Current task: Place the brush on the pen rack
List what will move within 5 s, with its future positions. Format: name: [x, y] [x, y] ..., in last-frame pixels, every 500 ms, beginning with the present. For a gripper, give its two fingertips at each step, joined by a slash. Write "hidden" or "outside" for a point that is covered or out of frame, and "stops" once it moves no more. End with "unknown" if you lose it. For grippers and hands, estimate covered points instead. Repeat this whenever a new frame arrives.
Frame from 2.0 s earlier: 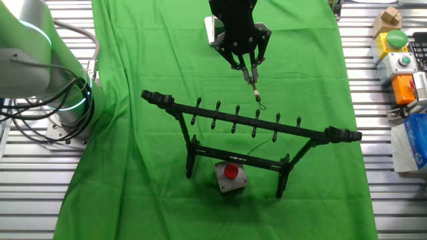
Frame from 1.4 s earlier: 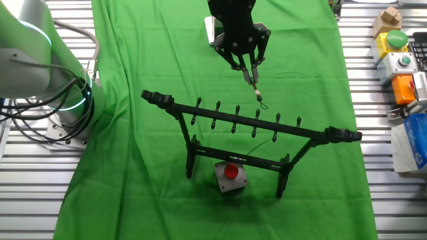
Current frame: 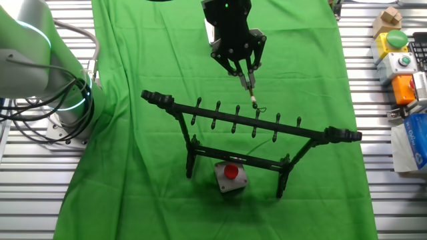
calligraphy brush with hanging loop: [252, 93] [252, 93] [255, 91] [257, 90] [258, 89] [261, 84] [265, 83] [267, 84] [268, 87] [269, 90] [270, 91]
gripper: [250, 86]/[252, 85] [250, 86]/[252, 85] [253, 83]/[256, 82] [255, 81]/[257, 80] [257, 79]/[259, 79] [259, 74]/[261, 74] [263, 73]/[265, 72] [265, 75]/[267, 74] [265, 78]/[268, 77] [265, 80]/[268, 79] [267, 81]/[269, 81]

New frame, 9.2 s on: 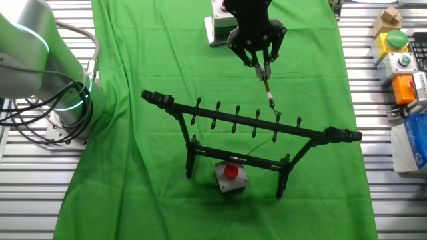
calligraphy brush with hanging loop: [268, 88] [267, 89] [267, 90] [266, 91] [265, 94] [265, 94] [269, 101] [268, 125] [266, 138] [266, 139] [267, 141]
gripper: [265, 77]/[267, 76] [264, 80]/[267, 79] [265, 79]/[268, 79] [265, 80]/[267, 79] [265, 81]/[267, 80] [266, 79]/[269, 79] [268, 78]/[270, 78] [265, 78]/[274, 77] [268, 72]/[276, 73] [281, 65]/[281, 65] [285, 61]/[285, 61]

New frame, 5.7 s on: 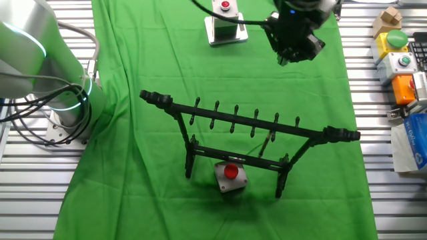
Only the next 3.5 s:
gripper: [284, 62]/[284, 62] [283, 61]/[283, 61] [283, 63]/[283, 63] [310, 87]/[310, 87] [323, 94]/[323, 94] [326, 97]/[326, 97] stops

